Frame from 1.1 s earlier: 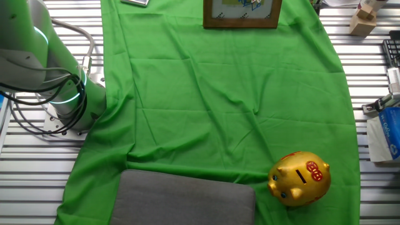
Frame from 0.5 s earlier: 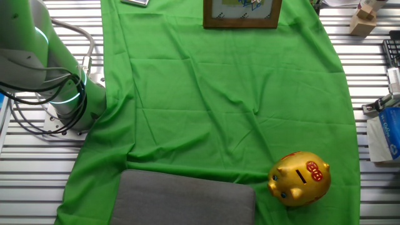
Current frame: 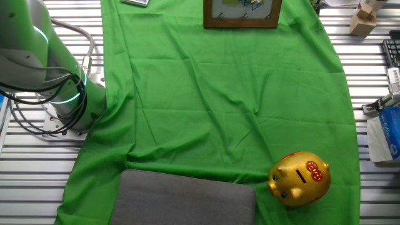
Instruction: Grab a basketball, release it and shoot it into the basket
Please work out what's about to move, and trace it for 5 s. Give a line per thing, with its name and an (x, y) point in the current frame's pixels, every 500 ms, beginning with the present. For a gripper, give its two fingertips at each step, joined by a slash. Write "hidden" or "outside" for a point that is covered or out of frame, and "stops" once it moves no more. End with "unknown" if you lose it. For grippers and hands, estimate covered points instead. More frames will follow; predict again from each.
gripper: outside outside outside outside outside outside (279, 18)/(279, 18) (286, 31)/(286, 31) (284, 32)/(284, 32) (285, 31)/(285, 31) (286, 37)/(286, 37)

